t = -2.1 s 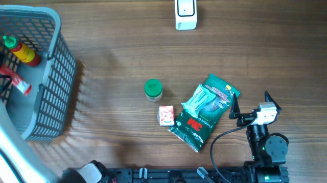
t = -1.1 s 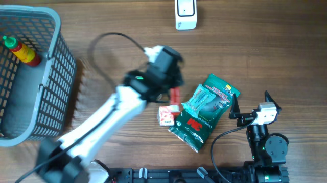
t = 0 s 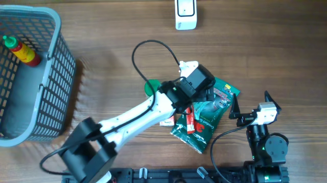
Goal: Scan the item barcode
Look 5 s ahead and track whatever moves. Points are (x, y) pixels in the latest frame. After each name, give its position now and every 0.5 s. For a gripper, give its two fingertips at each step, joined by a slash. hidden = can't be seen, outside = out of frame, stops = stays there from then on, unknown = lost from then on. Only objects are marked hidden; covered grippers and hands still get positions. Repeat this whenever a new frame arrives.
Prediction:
robot's left gripper: (185, 87)/(210, 87) (135, 45)/(166, 41) outside/(18, 19) outside/(7, 32) outside/(18, 32) (7, 48)/(19, 38) (11, 51)/(19, 45) outside/(19, 42) (4, 56)/(20, 42) (5, 47)/(13, 40) (10, 48)/(14, 44)

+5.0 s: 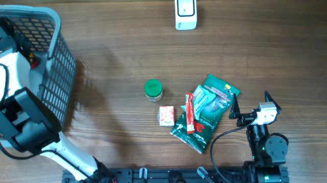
red sauce bottle with yellow label: (24, 53) (24, 68) (18, 55) (39, 45) (104, 47) (155, 59) (178, 68) (185, 72) (192, 76) hidden hidden
robot's left gripper: (10, 48)/(14, 44) (8, 59)/(13, 55) outside (28, 41)/(33, 38) (96, 39)/(102, 37) (159, 37)/(166, 38) (179, 59)/(184, 60) (189, 57)/(194, 58) (189, 62)/(194, 63) (193, 66)/(201, 72) (182, 45)/(206, 60)

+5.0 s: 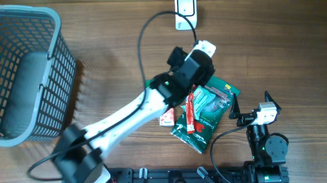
red stick sachet: (190, 113) (190, 113) (190, 113) (190, 113) (190, 113) (190, 113) (190, 113) (190, 113) (190, 113) (181, 113) (181, 116)
green 3M glove pack: (205, 113) (205, 113) (205, 113) (205, 113) (205, 113) (205, 113) (205, 113) (205, 113) (205, 113) (199, 115) (199, 116)
small red and white packet: (166, 116) (166, 116) (166, 116) (166, 116) (166, 116) (166, 116) (166, 116) (166, 116) (166, 116) (161, 110) (161, 110)
robot's left gripper: (182, 45)/(206, 60) outside outside/(125, 26) (42, 56)/(92, 68) outside/(47, 124) outside/(55, 139) outside/(47, 135) outside/(52, 139) outside/(53, 136) stops
robot's right gripper: (235, 94)/(264, 92) (235, 94)/(264, 92) (235, 94)/(264, 92) (235, 94)/(264, 92) (220, 99)/(234, 98) (208, 111)/(214, 108) (202, 118)/(206, 119) (199, 115)/(215, 124) (190, 112)/(204, 118) (180, 117)/(189, 123) (185, 122)/(185, 122)

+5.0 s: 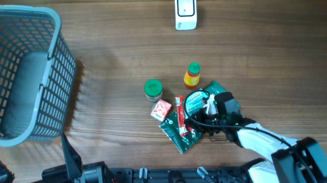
red stick sachet: (181, 116) (185, 129) (185, 129) (185, 129) (184, 126) (186, 125) (195, 115) (206, 123) (208, 116) (208, 111) (208, 105)
green 3M glove pack: (199, 116) (199, 116) (199, 116) (199, 116) (196, 114) (192, 113) stops
small red and white packet: (161, 110) (161, 110) (161, 110) (161, 110) (158, 106) (154, 101) stops
small jar with green lid: (153, 90) (153, 90) (153, 90) (153, 90) (151, 87) (148, 83) stops
robot's left gripper: outside/(54, 135) outside/(55, 133) outside/(56, 132) outside/(56, 131) outside/(56, 131) outside/(56, 131) outside/(56, 131) (25, 114)/(68, 107) (54, 100)/(89, 103) (74, 96)/(106, 100) (93, 91)/(119, 96)
robot's right gripper: (185, 122)/(185, 122) (203, 126)/(203, 126) (196, 121)/(204, 123) (185, 125)/(196, 125) (180, 129)/(190, 129) (185, 130)/(186, 130) (195, 120)/(196, 120) (206, 128)/(207, 128) (209, 123)/(209, 123) (209, 115)/(209, 115) (209, 111)/(209, 111)

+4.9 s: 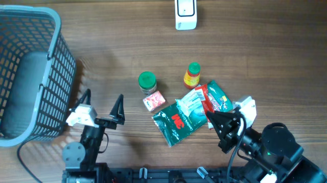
red stick sachet: (207, 106) (213, 100) (208, 67) (223, 30) hidden hidden hidden (198, 3) (199, 2) hidden hidden
robot's left gripper: (90, 91)/(117, 95) (97, 92)/(123, 98) (98, 97)/(123, 101) stops
robot's right gripper: (208, 112)/(208, 112) (216, 104)/(216, 104) (216, 81)/(217, 81) (228, 32)/(228, 32) (248, 5)/(249, 5) outside outside (203, 4)/(203, 4) outside outside outside

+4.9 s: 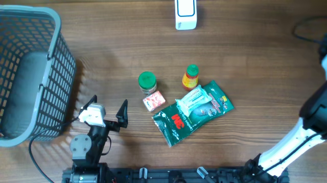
red sauce bottle with yellow label: (191, 78) (191, 78) (191, 78) (191, 78) (191, 78) (170, 101) (143, 129) (128, 141) (124, 141) stops
small red and white packet: (154, 101) (154, 101) (154, 101) (154, 101) (154, 101) (151, 102) (147, 102) stops
robot's right gripper: outside (322, 61)/outside (273, 4)/(291, 17) (197, 40)/(215, 57) (199, 57)/(212, 81) (186, 65)/(197, 84) (188, 72)/(195, 78) (187, 67)/(208, 75) (191, 67)/(212, 77) (197, 79)/(218, 94) (197, 96)/(215, 111)

